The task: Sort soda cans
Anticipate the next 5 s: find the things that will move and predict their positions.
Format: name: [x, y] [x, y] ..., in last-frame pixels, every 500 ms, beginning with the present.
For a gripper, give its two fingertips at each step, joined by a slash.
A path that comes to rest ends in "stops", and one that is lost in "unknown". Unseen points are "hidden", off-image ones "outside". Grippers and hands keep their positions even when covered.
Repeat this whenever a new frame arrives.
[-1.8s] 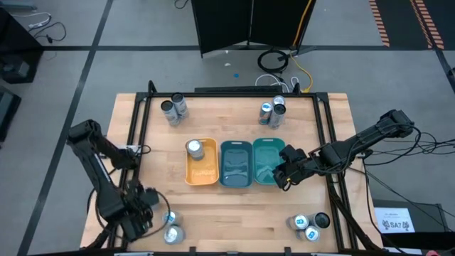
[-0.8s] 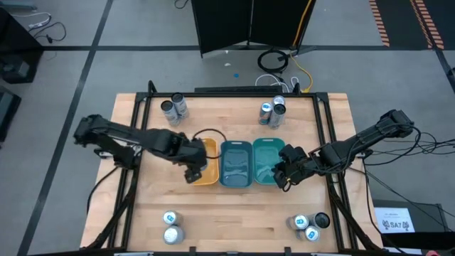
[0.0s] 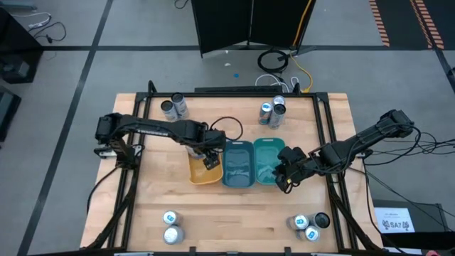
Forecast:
robot's left gripper: [206, 144]/[213, 156] [209, 139]/[217, 151] [209, 141]/[217, 153] [209, 141]/[217, 153] [209, 141]/[217, 152] [208, 139]/[217, 154] [210, 135]/[220, 150] [200, 132]/[206, 151] [176, 140]/[184, 156] [170, 143]/[176, 159] [171, 139]/[175, 157]
robot's right gripper: [272, 172]/[275, 169] [272, 174]/[275, 170] [272, 174]/[275, 170] [272, 175]/[275, 171] [273, 175]/[275, 171] [271, 175]/[274, 172] [270, 175]/[272, 171] [253, 158]/[255, 155] [231, 146]/[231, 146] [223, 133]/[223, 133] [223, 144]/[223, 144]

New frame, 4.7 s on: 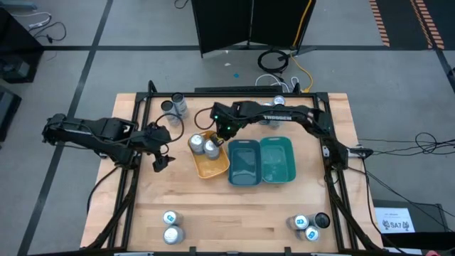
orange tray: [209, 154] [209, 154] [205, 158] [202, 159] stops
robot's left gripper: [171, 141]/[176, 158] [171, 139]/[175, 157] [171, 138]/[175, 156] [171, 138]/[175, 156] [171, 138]/[176, 156] [171, 138]/[176, 156] [171, 138]/[176, 156] [171, 138]/[176, 156] [171, 137]/[177, 155] [168, 130]/[177, 147] [165, 130]/[174, 147]
robot's right gripper: [222, 139]/[222, 139] [223, 147]/[223, 147] [222, 158]/[222, 158] [217, 164]/[217, 164] [226, 152]/[226, 152] [227, 134]/[227, 134] [226, 137]/[226, 137] [229, 135]/[234, 131] [228, 124]/[240, 116] [200, 101]/[208, 91] [184, 105]/[188, 93]

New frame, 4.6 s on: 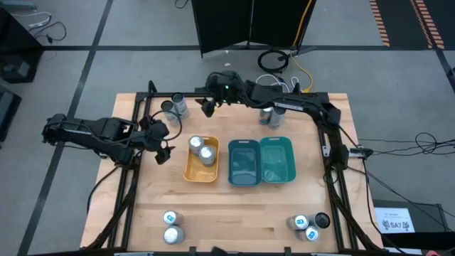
tall can with black top: [171, 113] [171, 113] [171, 113] [171, 113] [171, 113] [171, 113] [171, 113] [171, 113] [170, 113] [170, 112] [190, 113]
robot's left gripper: [167, 130]/[176, 147] [164, 130]/[173, 147] [164, 130]/[172, 147] [166, 131]/[175, 147] [181, 120]/[190, 137] [171, 92]/[185, 104] [158, 92]/[174, 100] [162, 100]/[176, 108] [161, 102]/[173, 112] [162, 108]/[171, 114] [162, 106]/[172, 112]
robot's right gripper: [196, 99]/[203, 89] [181, 106]/[185, 94] [181, 103]/[185, 92] [197, 104]/[203, 94] [245, 116]/[255, 105] [263, 144]/[276, 136] [279, 162]/[292, 157] [287, 157]/[299, 152] stops

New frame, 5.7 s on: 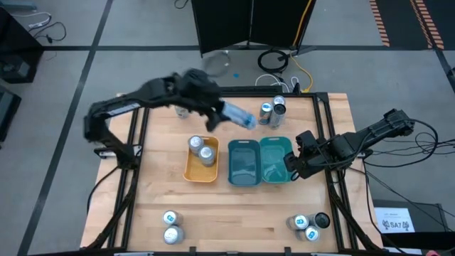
dark blue tray: [244, 163] [244, 163] [240, 159] [235, 155] stops
tall can with black top: [237, 115] [238, 136] [234, 139] [228, 141] stops
robot's left gripper: [226, 107]/[230, 118] [232, 135]/[233, 148] [224, 133]/[225, 145] [224, 143]/[222, 156] [226, 132]/[225, 145] [223, 131]/[224, 143] [223, 131]/[225, 144] [221, 127]/[225, 142] [213, 108]/[218, 124] [193, 82]/[201, 95] [173, 72]/[185, 78]
robot's right gripper: [286, 155]/[297, 149] [283, 156]/[295, 151] [281, 158]/[293, 152] [281, 158]/[293, 152] [281, 158]/[293, 152] [281, 158]/[293, 152] [281, 158]/[293, 151] [283, 157]/[294, 148] [285, 151]/[296, 142] [280, 146]/[292, 141] [276, 147]/[289, 143]

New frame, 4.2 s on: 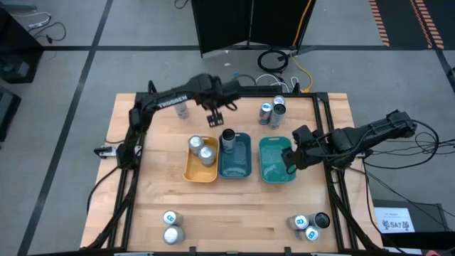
tall can with black top: [180, 105] [180, 105] [180, 105] [180, 105] [180, 105] [180, 105] [188, 101] [219, 94] [241, 113] [242, 134] [241, 137]
robot's left gripper: [209, 99]/[213, 114] [181, 73]/[192, 82] [175, 77]/[187, 84] [175, 89]/[187, 96] [174, 96]/[185, 103] [174, 100]/[184, 105] [182, 94]/[191, 99] [213, 84]/[218, 94] [236, 106]/[239, 119] [240, 127]/[241, 140] [238, 131]/[239, 143]

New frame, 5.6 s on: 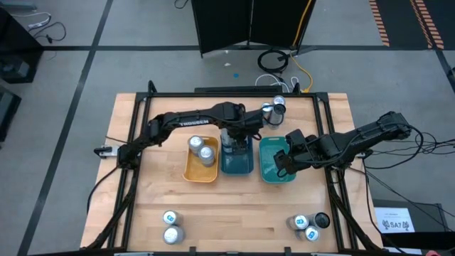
robot's left gripper: [240, 131]/[241, 143] [240, 130]/[242, 144] [240, 130]/[242, 144] [239, 130]/[241, 144] [239, 125]/[241, 141] [237, 123]/[239, 140] [238, 119]/[241, 136] [230, 100]/[235, 119] [226, 91]/[231, 108] [217, 91]/[224, 104] [212, 96]/[217, 109]
robot's right gripper: [277, 152]/[290, 146] [277, 152]/[290, 146] [277, 152]/[290, 146] [277, 152]/[290, 146] [277, 152]/[290, 146] [277, 152]/[289, 146] [277, 151]/[289, 145] [277, 150]/[289, 145] [277, 149]/[289, 145] [273, 148]/[286, 145] [263, 145]/[275, 140]

